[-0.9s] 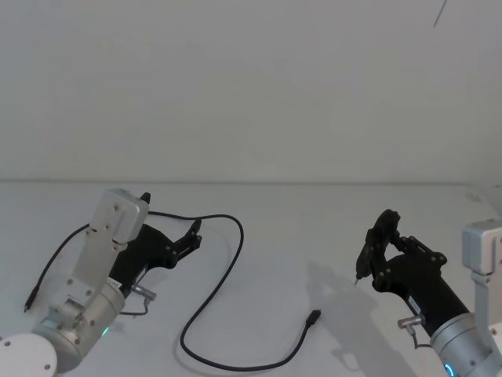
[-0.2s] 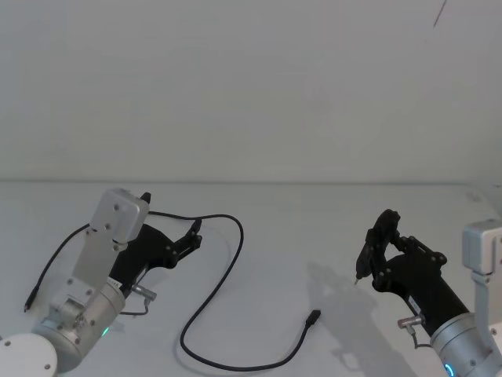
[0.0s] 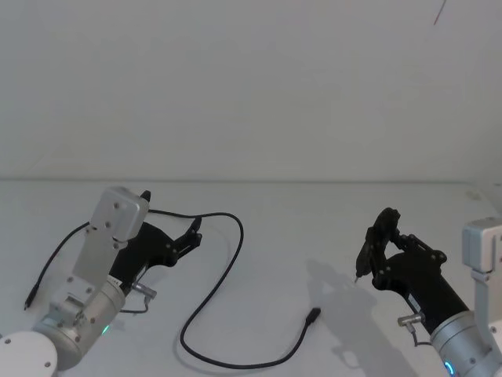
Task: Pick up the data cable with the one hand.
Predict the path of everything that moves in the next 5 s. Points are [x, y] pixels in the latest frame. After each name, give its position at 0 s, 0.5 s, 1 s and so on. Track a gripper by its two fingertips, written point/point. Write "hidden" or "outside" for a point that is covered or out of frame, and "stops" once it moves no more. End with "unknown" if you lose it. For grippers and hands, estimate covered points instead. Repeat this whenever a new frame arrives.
robot's left gripper: [151, 192]/[200, 219] [151, 192]/[200, 219] [159, 194]/[207, 223] [188, 211]/[230, 248] [216, 242]/[249, 289] [231, 280]/[254, 337] [233, 306]/[252, 365] [253, 320]/outside [257, 326]/outside [260, 337]/[277, 375] [264, 350]/[270, 363]

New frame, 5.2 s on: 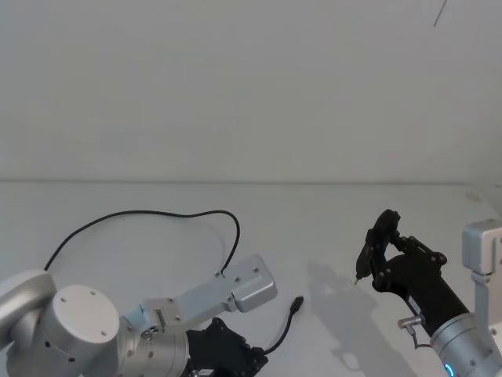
black data cable: [180, 276] [184, 278] [186, 273] [183, 266] stops
black electric screwdriver: [376, 244] [380, 238] [388, 221] [385, 206] [365, 210] [345, 220] [337, 223] [337, 226] stops
robot's left gripper: [265, 354]/[267, 359] [271, 355]/[273, 359] [262, 343]/[262, 348] [254, 336]/[254, 341] [251, 334]/[252, 338] stops
robot's right gripper: [372, 229]/[388, 226] [378, 222]/[392, 218] [387, 205]/[401, 200] [384, 187]/[397, 181] [358, 200]/[369, 193] [339, 206]/[350, 199] [330, 207]/[342, 199] [330, 210]/[341, 202] stops

